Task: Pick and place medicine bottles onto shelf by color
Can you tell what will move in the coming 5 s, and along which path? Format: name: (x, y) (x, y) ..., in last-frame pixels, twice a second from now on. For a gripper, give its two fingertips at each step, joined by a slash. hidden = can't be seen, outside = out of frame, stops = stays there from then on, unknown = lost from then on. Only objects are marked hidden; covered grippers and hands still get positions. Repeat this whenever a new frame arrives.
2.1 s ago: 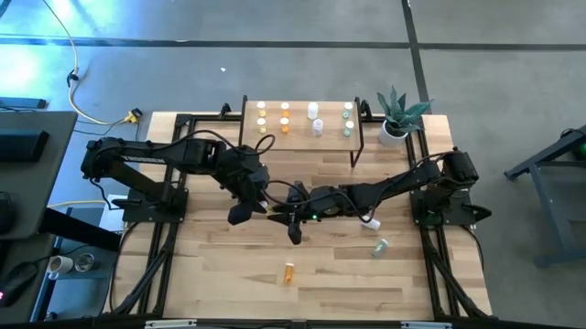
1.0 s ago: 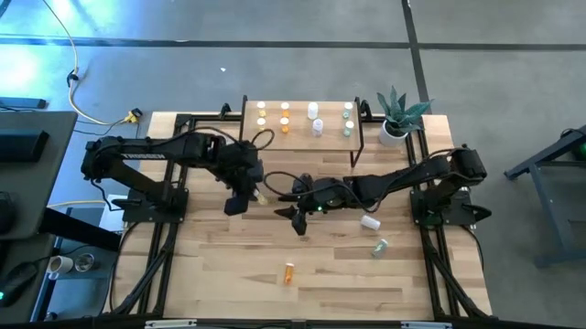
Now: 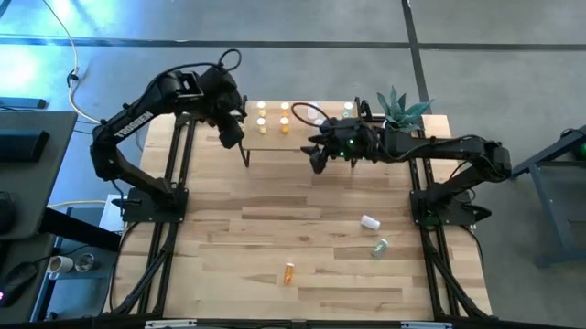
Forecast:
yellow medicine bottle with white cap: (238, 116) (255, 124) hidden hidden hidden hidden hidden (262, 138) (262, 138) hidden (262, 138)
robot's left gripper: (234, 122)/(238, 128) (251, 131)/(255, 136) (256, 135)/(260, 140) (259, 136)/(263, 140) (260, 135)/(265, 140) (259, 134)/(266, 141) (260, 134)/(266, 141) (264, 126)/(270, 133) (261, 110)/(267, 119) (270, 127)/(276, 136) (269, 149)/(274, 158)
robot's right gripper: (301, 148)/(307, 140) (312, 143)/(320, 136) (314, 144)/(321, 137) (315, 145)/(322, 138) (315, 146)/(323, 138) (316, 146)/(323, 138) (317, 147)/(324, 139) (317, 147)/(324, 139) (317, 150)/(325, 143) (326, 156)/(333, 149) (346, 175)/(352, 167)

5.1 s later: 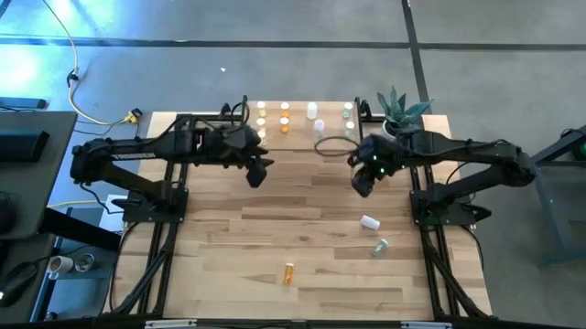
green medicine bottle with white cap: (380, 248) (380, 248) (380, 248) (380, 248) hidden hidden hidden hidden hidden hidden (324, 219)
robot's left gripper: (268, 153)/(273, 162) (264, 181)/(268, 189) (263, 190)/(265, 199) (262, 192)/(264, 201) (262, 191)/(264, 201) (262, 191)/(264, 201) (262, 191)/(264, 201) (262, 191)/(264, 201) (262, 191)/(264, 201) (262, 193)/(263, 202) (268, 187)/(268, 197)
robot's right gripper: (351, 181)/(357, 173) (361, 213)/(371, 208) (369, 230)/(381, 231) (370, 241)/(383, 243) (368, 250)/(380, 252) (369, 251)/(381, 254) (371, 246)/(383, 249) (372, 249)/(384, 252) (374, 251)/(379, 252) (347, 243)/(352, 243) (322, 228)/(326, 226)

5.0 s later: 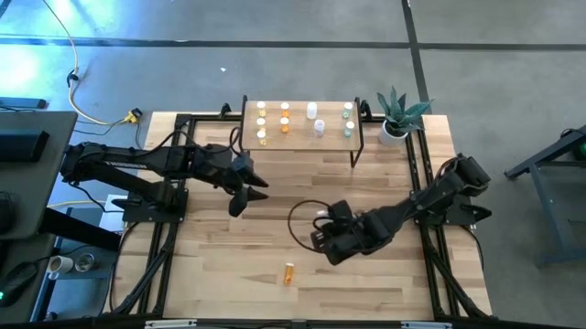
green medicine bottle with white cap: (324, 219) (309, 207) (299, 193) (288, 189) (279, 191) (278, 187) (277, 183) (276, 180) (277, 179) (281, 177) (288, 165)
robot's left gripper: (268, 187)/(268, 197) (273, 184)/(272, 194) (277, 182)/(276, 192) (280, 185)/(276, 196) (280, 181)/(275, 194) (282, 176)/(278, 188) (287, 175)/(283, 188) (286, 178)/(284, 186) (287, 179)/(285, 185) (289, 177)/(288, 183) (292, 163)/(293, 169)
robot's right gripper: (322, 228)/(326, 226) (307, 214)/(311, 210) (298, 199)/(302, 195) (286, 200)/(289, 194) (280, 200)/(282, 193) (276, 188)/(279, 182) (276, 188)/(279, 182) (276, 188)/(279, 182) (277, 189)/(281, 182) (287, 190)/(294, 177) (299, 165)/(303, 151)

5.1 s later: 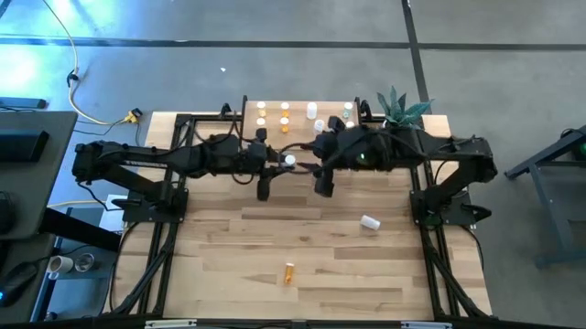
green medicine bottle with white cap: (289, 163) (296, 159) (296, 153) (296, 152) (297, 152) (297, 152) (309, 143) (330, 128) (347, 117) (352, 122) (345, 131)
robot's left gripper: (294, 161)/(295, 167) (299, 158)/(300, 163) (298, 151)/(299, 156) (298, 150)/(299, 155) (298, 150)/(299, 155) (298, 148)/(299, 156) (296, 146)/(299, 159) (293, 138)/(297, 150) stops
robot's right gripper: (297, 162)/(301, 148) (296, 153)/(296, 140) (294, 156)/(293, 144) (293, 158)/(292, 145) (293, 155)/(292, 148) (293, 155)/(293, 148) (295, 151)/(296, 144) (312, 127)/(314, 119) (345, 115)/(348, 109) (349, 120)/(353, 114) (340, 131)/(344, 125)

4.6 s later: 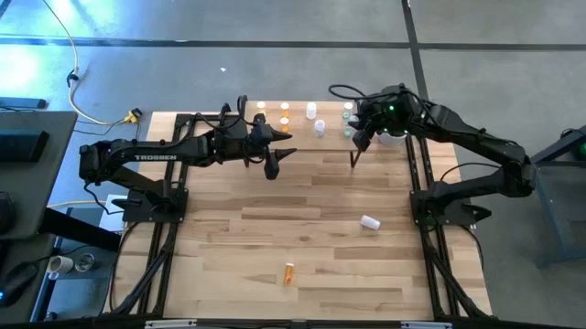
green medicine bottle with white cap: (353, 123) (343, 133) (347, 135) (350, 136) stops
robot's right gripper: (349, 122)/(353, 117) (339, 132)/(342, 127) (349, 143)/(352, 137) (352, 140)/(356, 134) (346, 140)/(349, 134) stops

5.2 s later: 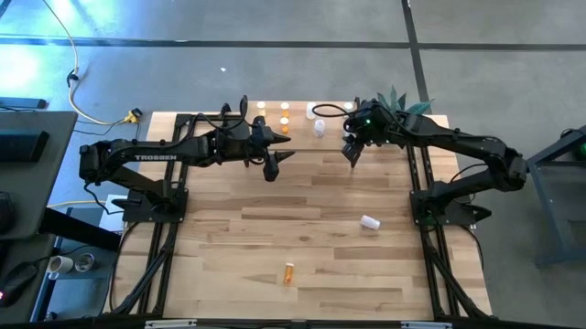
robot's left gripper: (291, 140)/(295, 152) (291, 140)/(295, 152) (286, 137)/(290, 149) (276, 135)/(280, 146) (268, 134)/(271, 146) (254, 120)/(260, 133) (247, 120)/(253, 132) stops
robot's right gripper: (343, 138)/(347, 131) (342, 132)/(347, 126) (343, 133)/(348, 127) (336, 150)/(340, 143) (329, 155)/(333, 148) (321, 104)/(327, 97) (320, 113)/(326, 107) (326, 115)/(332, 109) (326, 122)/(332, 117) (323, 127)/(329, 123) (321, 127)/(328, 123)

